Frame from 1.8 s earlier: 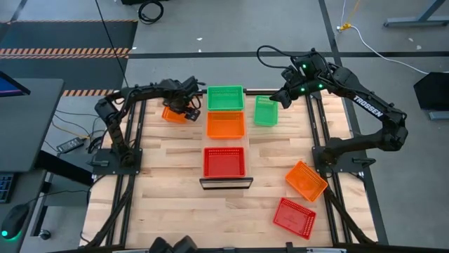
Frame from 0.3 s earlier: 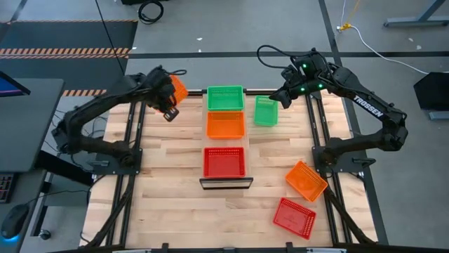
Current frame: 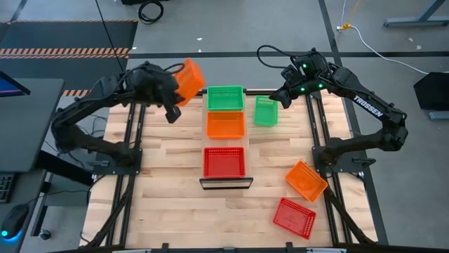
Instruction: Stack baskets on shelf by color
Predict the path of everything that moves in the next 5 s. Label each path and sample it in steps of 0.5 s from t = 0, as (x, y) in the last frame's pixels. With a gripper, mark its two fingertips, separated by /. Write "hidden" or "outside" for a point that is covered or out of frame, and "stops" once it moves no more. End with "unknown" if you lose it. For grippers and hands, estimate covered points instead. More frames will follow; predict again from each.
orange plastic basket: (184, 83) (222, 103) (226, 116) (227, 121) (228, 125) stops
robot's left gripper: (184, 99)/(184, 100) (216, 117)/(216, 118) (222, 131)/(222, 132) (221, 130)/(221, 131) (218, 126)/(219, 131) (218, 126)/(218, 128) (219, 132)/(219, 132) (221, 125)/(221, 126) (220, 134)/(220, 136) (219, 134)/(219, 139) (219, 122)/(220, 126)
robot's right gripper: (269, 98)/(270, 95) (275, 103)/(277, 101) (284, 101)/(286, 98) (287, 102)/(289, 99) (288, 103)/(290, 100) (289, 103)/(290, 100) (289, 102)/(291, 99) (288, 102)/(290, 99) (288, 102)/(290, 99) (288, 102)/(290, 99) (294, 109)/(296, 106)

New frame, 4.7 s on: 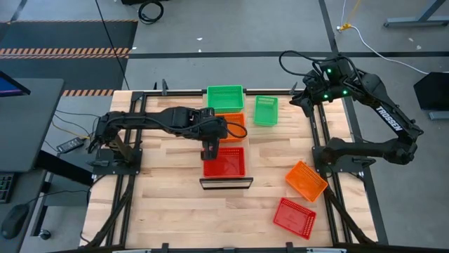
orange plastic basket: (307, 181) (307, 181) (307, 181) (307, 181) (307, 181) (307, 181) (307, 181) (308, 176) (297, 156) (266, 114) (232, 110)
robot's left gripper: (218, 134)/(218, 138) (217, 112)/(218, 116) (215, 93)/(216, 94) (209, 81)/(209, 81) (201, 68)/(201, 68) (203, 71)/(203, 71) (206, 75)/(206, 76) (205, 79)/(205, 80) (205, 78)/(205, 79) (205, 78)/(205, 79) (199, 73)/(200, 74)
robot's right gripper: (289, 103)/(290, 99) (298, 115)/(301, 112) (298, 135)/(304, 130) (295, 162)/(302, 157) (294, 183)/(301, 178) (295, 192)/(302, 184) (290, 192)/(295, 186) (295, 190)/(296, 189) (295, 167)/(295, 166) (259, 125)/(259, 125) (229, 125)/(229, 125)

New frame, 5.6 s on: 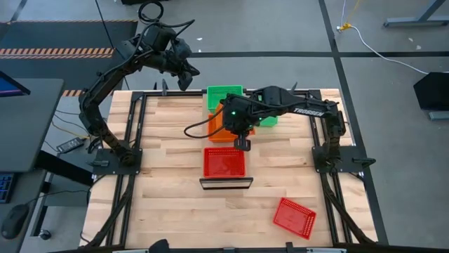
orange plastic basket: (235, 121) (234, 123) (232, 125) (230, 126) (229, 128) (229, 128) (226, 127) stops
robot's left gripper: (199, 73)/(199, 74) (199, 73)/(199, 74) (199, 74)/(199, 75) (198, 74)/(199, 75) (197, 77)/(197, 78) (196, 80)/(197, 80) (196, 81)/(196, 81) (197, 82)/(197, 82) (198, 82)/(198, 83) (199, 82)/(199, 82) (199, 86)/(200, 87)
robot's right gripper: (232, 133)/(232, 133) (231, 135)/(231, 134) (228, 135)/(228, 133) (228, 135)/(228, 129) (242, 131)/(244, 124) (257, 135)/(259, 127) (248, 130)/(250, 122) (245, 124)/(246, 117) (261, 122)/(263, 115) (274, 103)/(280, 99) (272, 108)/(279, 108)

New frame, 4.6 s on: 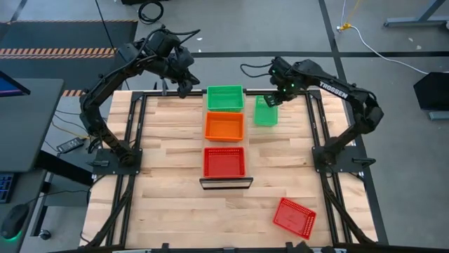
green plastic basket: (266, 111) (266, 111) (266, 111) (268, 113) (270, 97) (262, 86) (246, 87) (238, 92) (235, 90) (231, 85) (230, 83)
robot's left gripper: (199, 83)/(200, 83) (199, 86)/(200, 87) (199, 87)/(199, 87) (205, 91)/(205, 91) (210, 93)/(210, 94) (226, 90)/(225, 96) (233, 86)/(231, 101) (232, 94)/(229, 106) (226, 104)/(226, 105) (226, 99)/(226, 100) (224, 94)/(224, 94)
robot's right gripper: (274, 104)/(280, 101) (272, 109)/(279, 109) (272, 112)/(278, 113) (276, 114)/(277, 114) (279, 98)/(279, 98) (273, 81)/(274, 81) (252, 82)/(252, 82) (243, 85)/(243, 84) (239, 88)/(240, 88) (231, 79)/(233, 74) (234, 69)/(239, 59)

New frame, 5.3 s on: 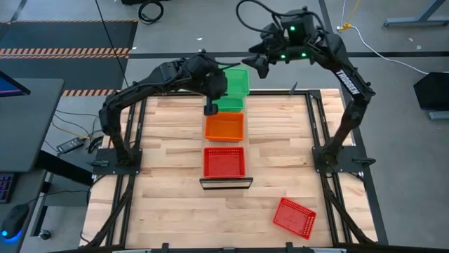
green plastic basket: (229, 82) (226, 86) (225, 90) (226, 92) (227, 92) (229, 89) (223, 86) (206, 82) (202, 81) (226, 84) (229, 91)
robot's left gripper: (227, 94)/(227, 94) (227, 100)/(227, 101) (224, 99)/(224, 100) (224, 99)/(224, 100) (226, 97)/(226, 99) (227, 97)/(227, 97) (223, 97)/(224, 97) (206, 93)/(206, 93) (201, 86)/(201, 87) (224, 95)/(224, 95) (229, 101)/(229, 102)
robot's right gripper: (242, 61)/(248, 51) (257, 59)/(264, 50) (258, 59)/(265, 49) (258, 58)/(265, 49) (258, 58)/(265, 49) (258, 59)/(265, 50) (260, 63)/(267, 54) (261, 61)/(268, 52) (262, 57)/(270, 49) stops

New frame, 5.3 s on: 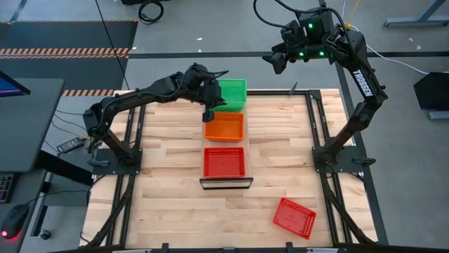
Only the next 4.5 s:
robot's left gripper: (226, 103)/(226, 103) (225, 104)/(225, 105) (225, 102)/(225, 104) (223, 105)/(223, 109) (225, 104)/(225, 108) (222, 102)/(222, 106) (223, 104)/(224, 108) (217, 95)/(217, 99) (212, 101)/(212, 105) (211, 107)/(211, 112)
robot's right gripper: (262, 58)/(270, 50) (262, 58)/(270, 50) (262, 59)/(270, 51) (261, 61)/(268, 54) (261, 62)/(268, 55) (261, 62)/(268, 55) (261, 62)/(268, 55) (271, 86)/(277, 78) (274, 126)/(280, 118) (292, 182)/(298, 172)

